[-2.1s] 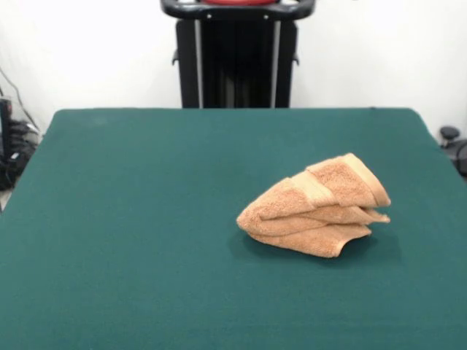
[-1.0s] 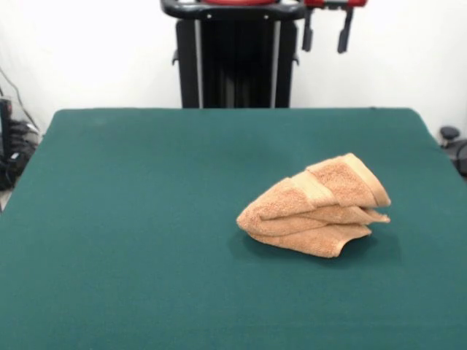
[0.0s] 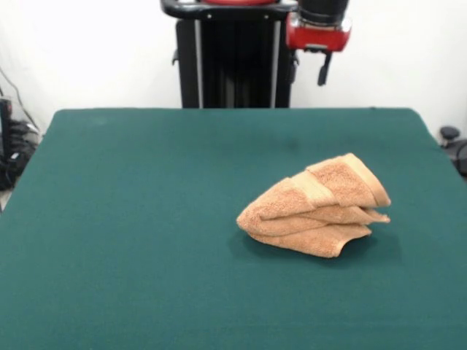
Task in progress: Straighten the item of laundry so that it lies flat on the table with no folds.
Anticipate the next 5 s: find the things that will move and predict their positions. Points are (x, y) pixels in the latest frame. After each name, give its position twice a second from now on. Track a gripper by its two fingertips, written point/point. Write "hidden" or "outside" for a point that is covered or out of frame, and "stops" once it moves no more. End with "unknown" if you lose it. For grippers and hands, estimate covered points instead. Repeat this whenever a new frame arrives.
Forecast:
gripper: (319, 87)/(297, 85) (322, 92)/(299, 90) (321, 102)/(297, 100) (324, 118)/(299, 117) (327, 145)/(299, 143) (333, 151)/(304, 150) (342, 153)/(313, 153) (357, 162)/(329, 163) (377, 161)/(348, 162) (373, 158)/(342, 159) (365, 161)/(334, 161)

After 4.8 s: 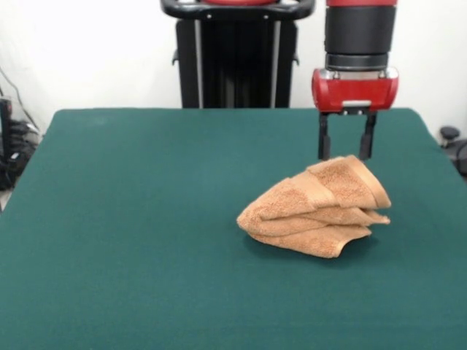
orange towel: (320, 209) (320, 209) (320, 209) (317, 209) (319, 210) (320, 210) (320, 209) (317, 208) (308, 202) (301, 198) (301, 195)
gripper: (364, 160)/(334, 160) (380, 161)/(348, 162) (388, 166)/(356, 168) (360, 182)/(330, 182) (369, 185)/(339, 186) (358, 185)/(358, 185) (357, 185)/(357, 185) (349, 178)/(349, 178) (314, 159)/(314, 159) (301, 151)/(301, 151) (302, 142)/(302, 142)

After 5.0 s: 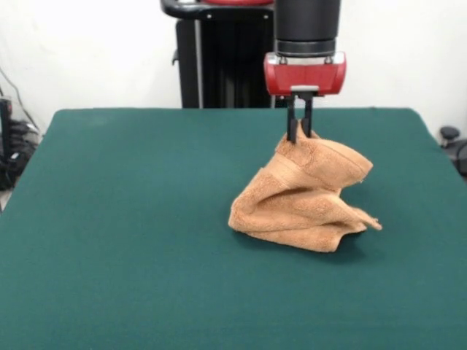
orange towel: (301, 195) (296, 192) (289, 190) (283, 187) (280, 186) (273, 181) (262, 175) (251, 170) (250, 171) (252, 174) (252, 175)
gripper: (302, 142)/(302, 142) (293, 138)/(293, 138) (273, 139)/(273, 139) (251, 141)/(251, 141) (242, 141)/(242, 141) (236, 137)/(236, 137) (215, 132)/(215, 132) (203, 129)/(203, 129) (206, 129)/(206, 129) (210, 134)/(210, 134) (214, 134)/(214, 134)

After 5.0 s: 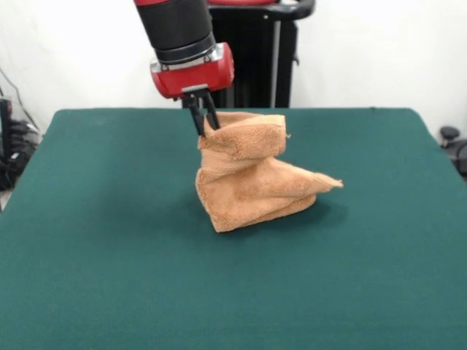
orange towel: (252, 175) (251, 176) (249, 177) (247, 178) (244, 180) (240, 180) (236, 179) (228, 177) (220, 177) stops
gripper: (214, 134)/(214, 134) (216, 138)/(210, 139) (226, 136)/(199, 141) (224, 134)/(197, 140) (216, 146)/(189, 152) (212, 152)/(185, 158) (193, 155)/(167, 160) (169, 142)/(142, 147) (143, 129)/(113, 133) (126, 103)/(92, 105) (166, 87)/(131, 89)

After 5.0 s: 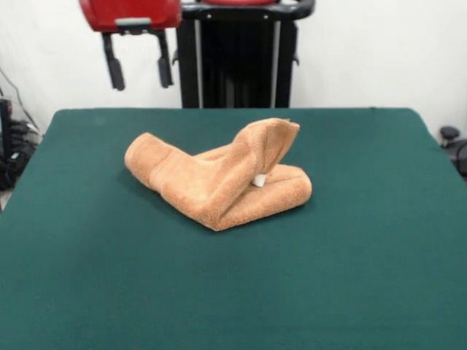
gripper: (169, 88)/(134, 90) (195, 104)/(163, 108) (214, 106)/(183, 111) (234, 105)/(204, 111) (273, 110)/(243, 118) (293, 114)/(263, 124) (296, 130)/(267, 141) (290, 138)/(262, 149) (303, 129)/(273, 141) (300, 94)/(270, 107) (292, 94)/(262, 106)

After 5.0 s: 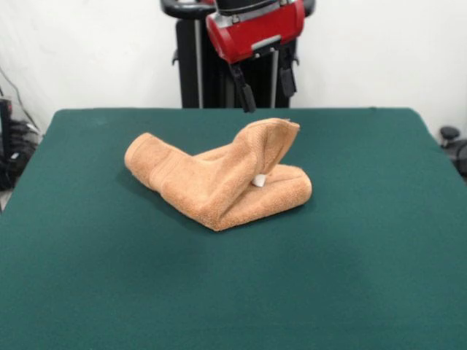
gripper: (291, 94)/(261, 107) (306, 84)/(279, 97) (306, 86)/(282, 99) (295, 98)/(273, 110) (294, 99)/(272, 111) (296, 112)/(276, 123) (308, 123)/(289, 135) (308, 125)/(289, 138) (295, 127)/(275, 139) (284, 129)/(266, 139) (277, 133)/(277, 133)

